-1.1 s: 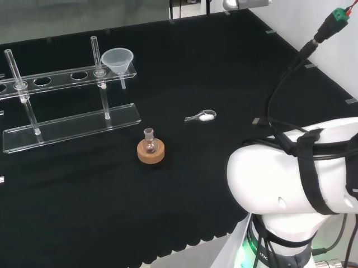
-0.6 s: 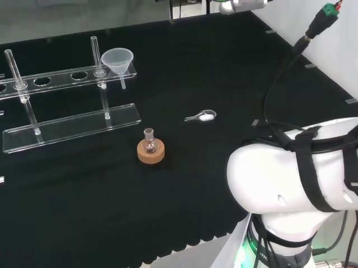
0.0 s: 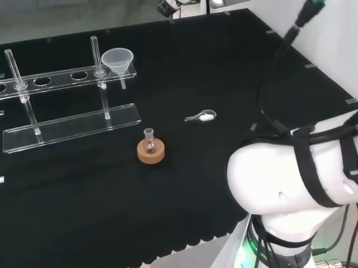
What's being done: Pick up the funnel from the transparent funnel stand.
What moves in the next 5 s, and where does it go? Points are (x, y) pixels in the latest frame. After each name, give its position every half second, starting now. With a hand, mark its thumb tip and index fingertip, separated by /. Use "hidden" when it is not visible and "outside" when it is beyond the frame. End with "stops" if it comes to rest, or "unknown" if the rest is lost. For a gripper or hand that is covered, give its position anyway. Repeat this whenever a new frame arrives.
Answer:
robot hand: (162, 11)/(158, 0) (161, 15)/(157, 0) (159, 18)/(155, 0) (157, 22)/(153, 0) (149, 28)/(147, 0) (140, 35)/(140, 0) (128, 43)/(119, 7) (121, 50)/(112, 15) (120, 59)/(111, 28) (116, 69)/(108, 39) (114, 74)/(107, 45)

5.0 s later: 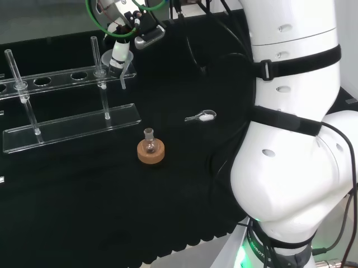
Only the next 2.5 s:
translucent plastic funnel: (118, 62) (119, 63) (119, 64) (122, 60) (124, 53) (123, 45)
robot hand: (114, 74)/(107, 45) (116, 75)/(110, 48) (117, 75)/(113, 50) (120, 71)/(117, 47) (121, 67)/(118, 40) (121, 60)/(117, 32)

